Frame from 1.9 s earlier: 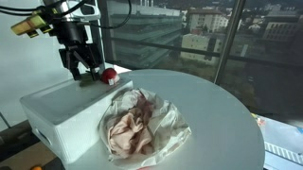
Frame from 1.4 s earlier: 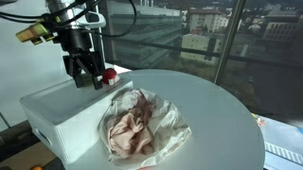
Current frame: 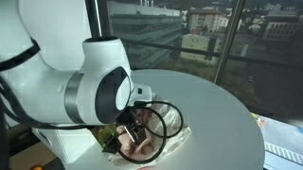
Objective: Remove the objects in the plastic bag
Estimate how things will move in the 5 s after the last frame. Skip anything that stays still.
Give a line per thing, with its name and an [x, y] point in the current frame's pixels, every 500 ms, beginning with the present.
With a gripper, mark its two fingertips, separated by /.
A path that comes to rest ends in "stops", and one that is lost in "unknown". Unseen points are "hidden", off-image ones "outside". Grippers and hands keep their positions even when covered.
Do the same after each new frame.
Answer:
pink cloth: [129, 133] [130, 136] [128, 133] [124, 126] [119, 95] [109, 62] [99, 54] [100, 67] [99, 71] stops
gripper: [138, 142]/[124, 129] [131, 145]/[126, 140] [126, 140]/[125, 139] [123, 118]/[122, 117] [122, 75]/[121, 75] [107, 36]/[106, 37] [96, 33]/[94, 33] [96, 57]/[95, 56] [91, 55]/[81, 52] [101, 41]/[89, 38] [112, 54]/[104, 50]

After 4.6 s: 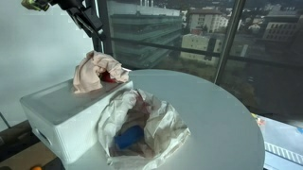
blue sponge: [129, 137] [129, 137] [129, 137] [129, 137] [129, 137] [131, 137] [127, 133] [123, 125] [118, 109] [109, 91] [91, 74]
gripper: [104, 39]/[92, 36] [113, 64]/[106, 59] [113, 121]/[109, 106] [139, 141]/[132, 121] [139, 148]/[130, 129] [141, 140]/[131, 124] [133, 142]/[125, 131] [128, 132]/[126, 129] [126, 120]/[125, 118] [118, 102]/[117, 101] [102, 84]/[101, 84]

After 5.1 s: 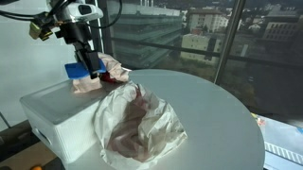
blue sponge: [85, 69] [73, 79] [77, 95] [78, 98] [78, 98] [78, 98] [78, 98] [78, 98] [78, 99] hidden hidden
white plastic bag: [138, 126] [138, 126] [138, 126] [138, 126] [138, 126] [138, 126] [139, 126] [139, 127] [140, 127] [140, 127] [148, 131]
gripper: [96, 80]/[95, 80] [84, 86]/[81, 86] [92, 82]/[82, 83] [100, 74]/[89, 74] [104, 89]/[97, 86] [112, 123]/[106, 113] [136, 133]/[128, 120] [138, 128]/[131, 115] [136, 128]/[129, 115] [133, 125]/[126, 112] [150, 132]/[140, 119]

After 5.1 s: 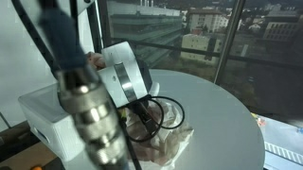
white plastic bag: [149, 131] [153, 134] [152, 133] [152, 133] [154, 134] [161, 134] [165, 134] [168, 133] [169, 133] [168, 131] [162, 129]
gripper: [152, 133]/[142, 120] [159, 131]/[148, 120] [153, 130]/[142, 120] [151, 130]/[142, 120] [157, 133]/[148, 122] [169, 131]/[159, 120] [172, 128]/[161, 118] [175, 129]/[164, 120] [175, 128]/[168, 122] [168, 124]/[166, 123] [158, 123]/[157, 122]

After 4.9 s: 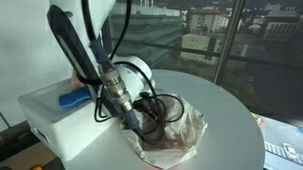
white plastic bag: [164, 129] [157, 129] [155, 127] [156, 128] [157, 128] [157, 128] [157, 127] [159, 127] [161, 127] [162, 126] [165, 128]
gripper: [161, 123]/[159, 122] [151, 123]/[150, 122] [149, 117]/[147, 116] [154, 119]/[147, 117] [159, 124]/[147, 117] [158, 122]/[149, 113] [157, 118]/[149, 108] [156, 121]/[149, 110] [161, 125]/[156, 112] [163, 121]/[159, 108] [166, 128]/[164, 114]

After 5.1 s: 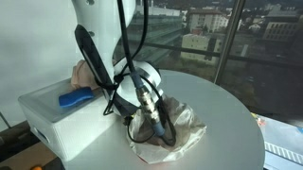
pink cloth: [97, 71] [96, 71] [87, 71] [86, 71] [86, 71] hidden [86, 71] [86, 71] [86, 71] [82, 71] [82, 71]
blue sponge: [76, 97] [76, 97] [65, 95] [65, 95] [64, 95] [64, 95] [64, 95] [64, 95] [64, 95] [57, 99] [57, 99]
white plastic bag: [165, 128] [163, 126] [144, 124] [144, 124] [143, 124] [141, 123] stops
white plastic box: [73, 113] [72, 113] [62, 111] [62, 111] [62, 111] [62, 111] [62, 111] [62, 111] [62, 111] [56, 114] [56, 114]
yellow tub with purple lid: hidden hidden hidden hidden [141, 121] [143, 112] [129, 87] [97, 65] [75, 72] hidden [77, 84]
gripper: [166, 129]/[164, 115] [166, 126]/[164, 119] [149, 123]/[146, 119] [147, 122]/[143, 120] [148, 123]/[144, 121] [150, 114]/[145, 114] [138, 87]/[131, 87] [98, 60]/[90, 61] [82, 72]/[72, 73] [79, 89]/[62, 92] [89, 82]/[68, 87]

